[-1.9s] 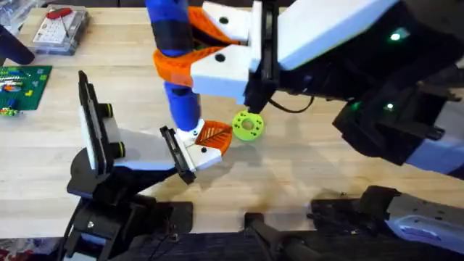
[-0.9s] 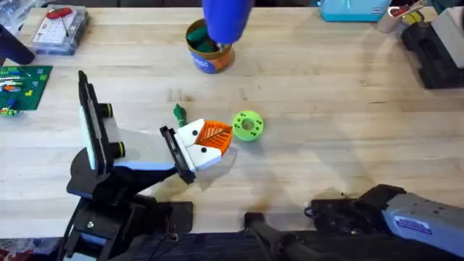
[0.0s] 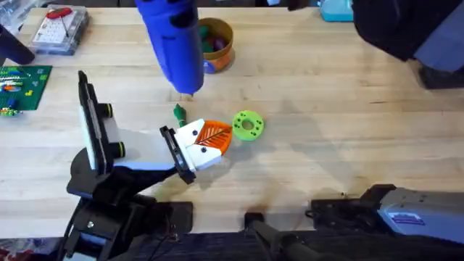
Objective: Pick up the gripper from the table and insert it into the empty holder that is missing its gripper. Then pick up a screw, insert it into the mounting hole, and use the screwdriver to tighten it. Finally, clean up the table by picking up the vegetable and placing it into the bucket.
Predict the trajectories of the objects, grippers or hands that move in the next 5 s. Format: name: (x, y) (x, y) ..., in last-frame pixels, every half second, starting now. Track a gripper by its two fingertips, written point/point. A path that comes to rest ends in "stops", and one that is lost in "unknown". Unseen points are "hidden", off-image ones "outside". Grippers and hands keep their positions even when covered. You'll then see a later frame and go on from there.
blue electric screwdriver: (173, 33) (170, 51) (172, 57) (168, 61) (169, 60) (170, 60) (171, 60) (171, 63) stops
right gripper: outside (148, 41)/(148, 10) (157, 68)/(155, 30) (155, 78)/(153, 42) (157, 77)/(154, 42) (158, 76)/(156, 42) (159, 76)/(156, 42) (160, 79)/(157, 45) stops

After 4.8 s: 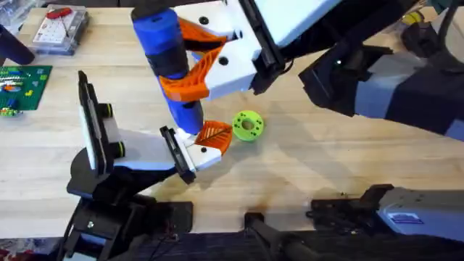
blue electric screwdriver: (171, 67) (170, 64) (189, 44) (237, 40) (292, 41) (307, 62) (304, 81) (303, 86) stops
left gripper: (231, 127)/(233, 130) (231, 127)/(233, 130) (231, 127)/(233, 130) (231, 127)/(233, 130) (231, 127)/(233, 130) (231, 127)/(233, 130) (231, 127)/(233, 130) (227, 120)/(237, 137) (218, 107)/(242, 143) (201, 92)/(233, 118) (184, 79)/(206, 99)
right gripper: (160, 82)/(157, 49) (158, 78)/(155, 45) (163, 16)/(163, 7) (210, 19)/(216, 7) (268, 39)/(281, 15) (284, 65)/(293, 50) (284, 85)/(291, 71) (284, 94)/(292, 74) (291, 98)/(299, 68) (298, 92)/(312, 61) (302, 94)/(332, 56)

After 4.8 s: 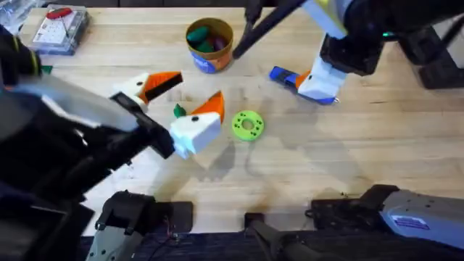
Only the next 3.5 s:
left gripper: (181, 75)/(221, 91) (187, 84)/(183, 110) (188, 93)/(183, 115) (189, 102)/(184, 121) (190, 107)/(185, 125) (189, 106)/(184, 125) (186, 104)/(181, 127) (184, 102)/(177, 129)
right gripper: (296, 84)/(321, 54) (311, 109)/(347, 59) (297, 109)/(331, 73) (288, 109)/(321, 81) (288, 109)/(321, 81) (291, 107)/(325, 80) (298, 102)/(335, 77) (305, 97)/(345, 74)

